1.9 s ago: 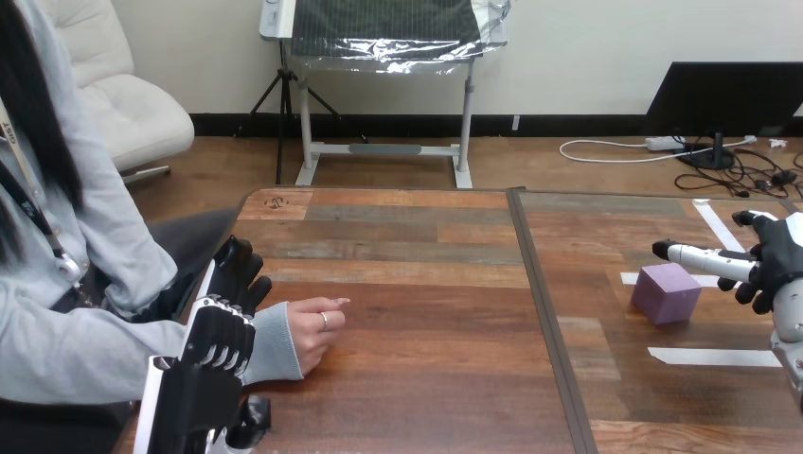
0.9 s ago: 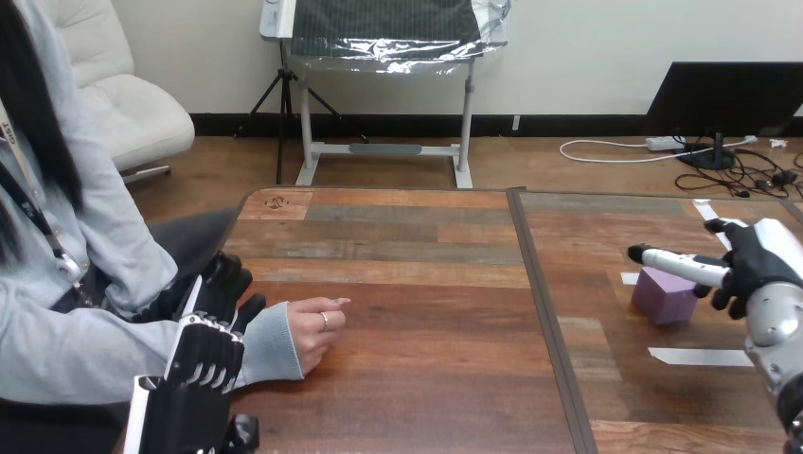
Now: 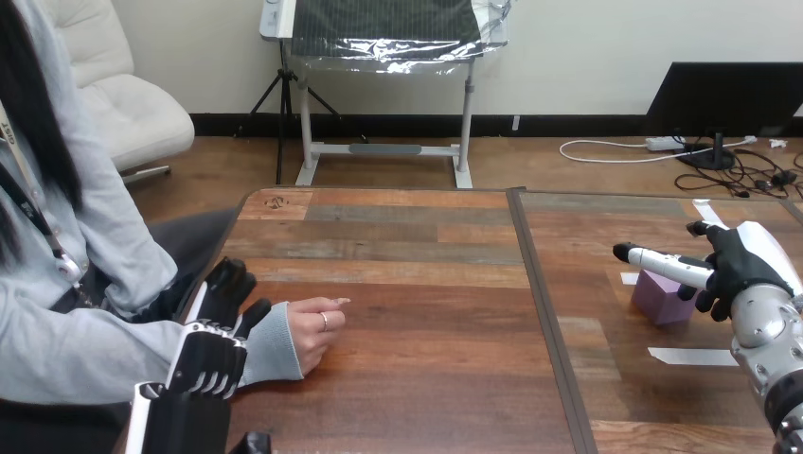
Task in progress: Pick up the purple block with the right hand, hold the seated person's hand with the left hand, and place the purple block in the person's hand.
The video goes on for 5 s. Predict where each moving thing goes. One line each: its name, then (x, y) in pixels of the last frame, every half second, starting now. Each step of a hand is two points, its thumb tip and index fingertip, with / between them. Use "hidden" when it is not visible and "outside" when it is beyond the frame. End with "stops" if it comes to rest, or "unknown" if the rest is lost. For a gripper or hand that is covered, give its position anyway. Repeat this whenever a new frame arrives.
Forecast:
left robot hand: (257, 439)/(266, 303) (255, 438)/(261, 306) (260, 435)/(269, 305) (270, 433)/(277, 305) (275, 432)/(280, 305) stops
right robot hand: (615, 250)/(688, 227) (605, 255)/(675, 229) (594, 255)/(652, 238) (588, 246)/(632, 240) (589, 223)/(634, 203) (609, 186)/(652, 146) (628, 171)/(661, 132) (634, 178)/(662, 133) (623, 202)/(661, 152) (612, 224)/(664, 175) (604, 242)/(665, 199)

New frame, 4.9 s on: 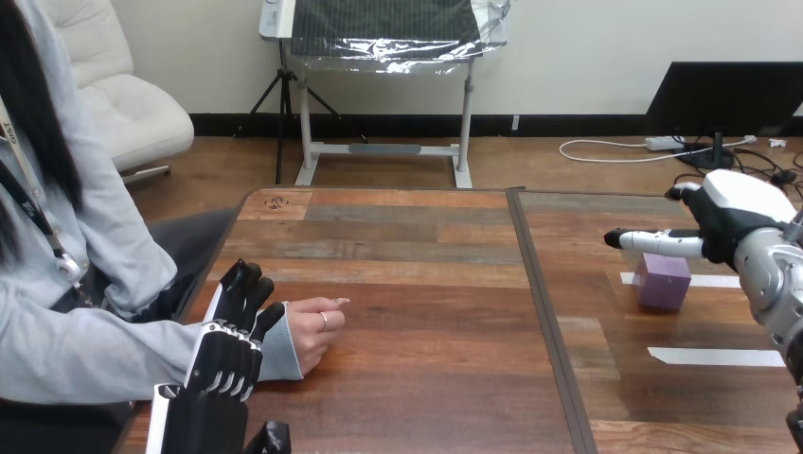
purple block: (662, 281) (662, 281) (660, 282) (650, 287) (641, 292) (635, 294) (629, 297) (621, 296) (606, 299) (591, 303) (584, 309)
right robot hand: (606, 238)/(668, 193) (598, 258)/(656, 223) (590, 273)/(645, 249) (587, 274)/(635, 256) (584, 277)/(625, 262) (583, 281)/(620, 261) (581, 286)/(615, 259) (577, 288)/(607, 260) (568, 292)/(593, 266) (562, 303)/(580, 271) (563, 310)/(575, 269)

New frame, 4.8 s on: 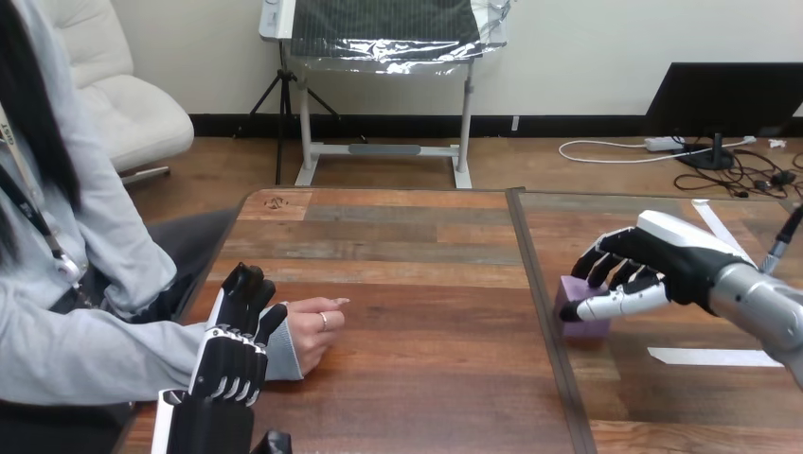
purple block: (583, 307) (586, 311) (586, 311) (586, 311) (586, 311) (586, 312) (586, 312) (587, 315) (595, 326) (602, 338) (606, 343)
right robot hand: (561, 314)/(573, 273) (567, 303)/(578, 262) (574, 254)/(587, 212) (588, 221)/(604, 176) (587, 221)/(604, 173) (575, 247)/(593, 194) (562, 274)/(582, 214) (552, 296)/(575, 233) (551, 302)/(582, 247) (551, 309)/(588, 261) (550, 308)/(588, 267)

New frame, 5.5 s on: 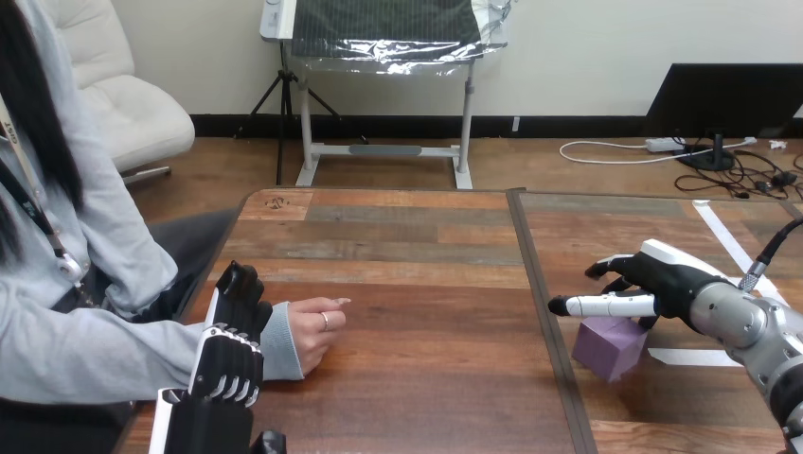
purple block: (610, 347) (610, 347) (610, 347) (610, 347) (610, 347) (611, 354) (614, 372) (623, 381) (643, 384) (660, 386) (676, 388)
left robot hand: (271, 436)/(266, 307) (272, 436)/(268, 308) (270, 436)/(267, 309) (267, 436)/(266, 309) (264, 435)/(265, 309) (260, 433)/(265, 307) (256, 430)/(265, 304) (250, 425)/(261, 298) (246, 426)/(259, 293) (242, 427)/(257, 290) (238, 428)/(255, 287)
right robot hand: (550, 305)/(586, 272) (551, 306)/(588, 268) (552, 304)/(587, 266) (555, 307)/(589, 266) (560, 312)/(592, 267) (562, 320)/(594, 272) (563, 333)/(595, 284) (568, 339)/(598, 279) (572, 347)/(599, 271) stops

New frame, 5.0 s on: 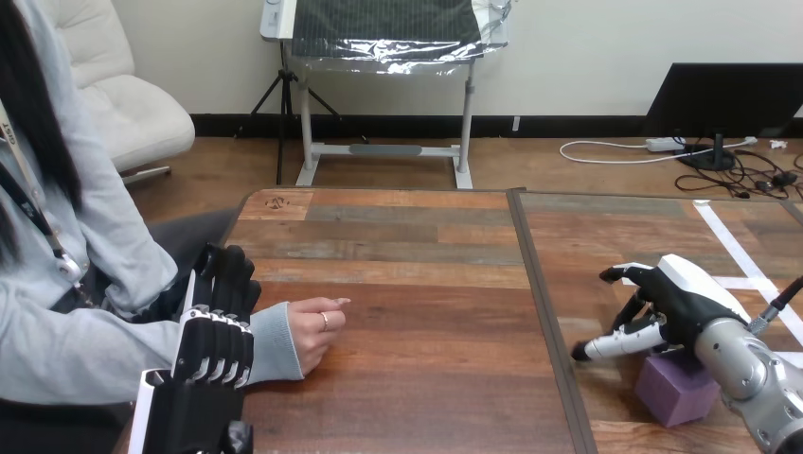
left robot hand: (238, 428)/(255, 287) (239, 427)/(256, 287) (242, 426)/(258, 286) (248, 426)/(262, 284) (253, 426)/(266, 282) (257, 421)/(274, 279) (257, 416)/(276, 277) (252, 412)/(275, 276) (253, 408)/(283, 278) stops
right robot hand: (573, 352)/(601, 276) (564, 332)/(604, 270) (562, 317)/(605, 272) (569, 319)/(606, 258) (590, 314)/(624, 236) (620, 322)/(654, 236) (639, 344)/(671, 253) (651, 372)/(680, 274) (657, 394)/(682, 289) (659, 422)/(687, 318) (654, 416)/(694, 320)

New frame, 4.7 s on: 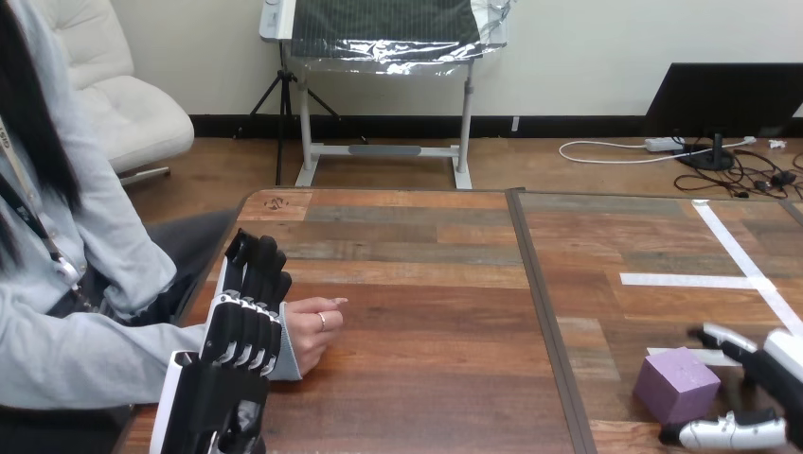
purple block: (676, 388) (676, 371) (679, 364) (683, 357) (685, 351) (685, 351) (686, 351) (690, 349) (694, 347) stops
left robot hand: (250, 408)/(285, 278) (250, 411)/(287, 278) (249, 416)/(283, 280) (249, 421)/(278, 281) (248, 425)/(275, 282) (248, 425)/(271, 281) (247, 425)/(267, 280) (249, 426)/(267, 280) (251, 427)/(267, 281) (250, 431)/(266, 284) (249, 434)/(264, 289)
right robot hand: (660, 435)/(689, 332) (650, 403)/(698, 311) (646, 382)/(702, 298) (642, 362)/(706, 285) (636, 346)/(706, 276) (628, 345)/(695, 277) (623, 345)/(685, 281) (630, 351)/(678, 293) (637, 356)/(671, 306) (640, 358)/(670, 314) (641, 360)/(669, 321)

